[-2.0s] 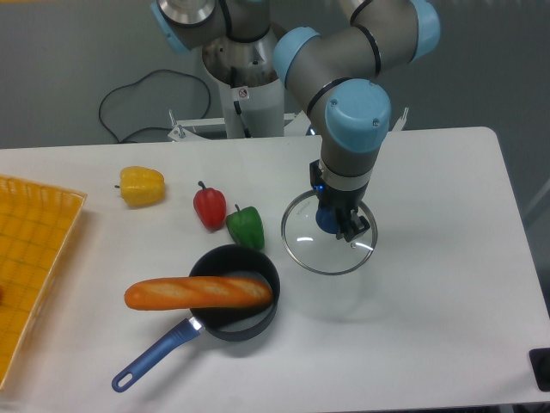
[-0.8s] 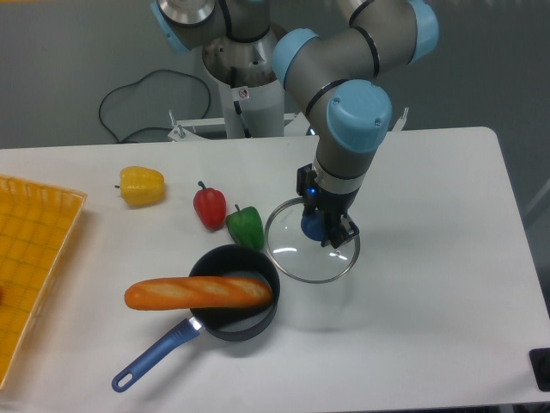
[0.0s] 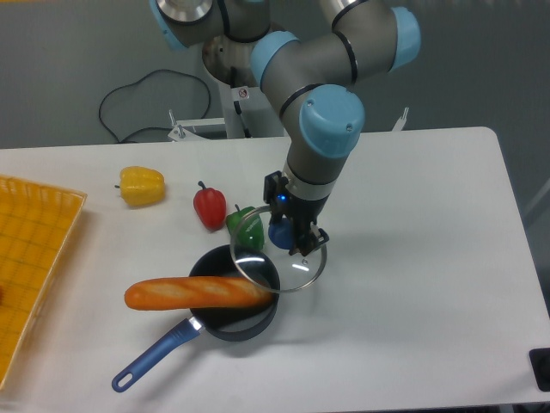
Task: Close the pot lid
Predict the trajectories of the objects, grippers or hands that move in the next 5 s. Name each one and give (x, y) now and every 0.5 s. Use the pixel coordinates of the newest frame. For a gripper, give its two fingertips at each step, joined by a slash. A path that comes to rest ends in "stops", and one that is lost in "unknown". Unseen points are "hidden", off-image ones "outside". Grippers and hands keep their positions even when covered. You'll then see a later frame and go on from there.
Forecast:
glass pot lid with blue knob: (278, 250) (250, 257) (244, 260) (233, 265) (229, 268) (225, 270) (223, 275) (221, 281) (219, 286) stops
gripper: (289, 249)/(275, 229) (262, 256)/(246, 237) (259, 256)/(241, 238) (247, 263)/(229, 246) (239, 270)/(221, 253) (240, 268)/(220, 252) (238, 268)/(218, 253) (234, 280)/(213, 265) stops

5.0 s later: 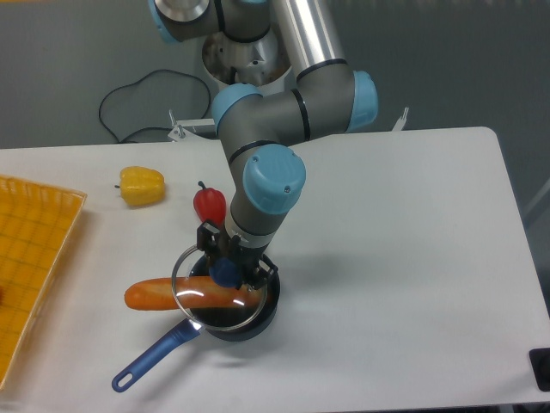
gripper: (236, 283)/(214, 267) (237, 283)/(214, 267) (237, 286)/(215, 269) (238, 287)/(215, 270) (239, 288)/(214, 269) (240, 288)/(214, 269) (240, 289)/(214, 269) (241, 290)/(214, 269) (241, 290)/(214, 269) (247, 293)/(211, 263) (253, 290)/(214, 259)

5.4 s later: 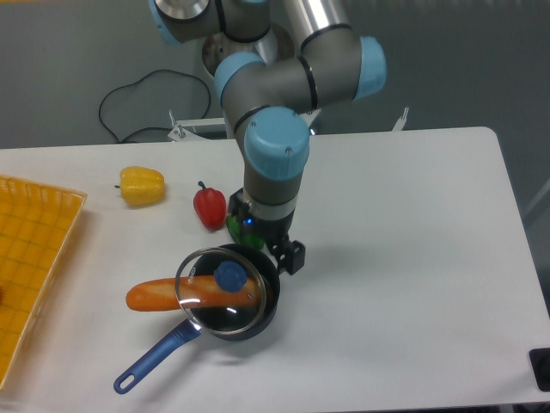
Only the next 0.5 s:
gripper: (280, 270)/(246, 236) (340, 217)/(315, 176)

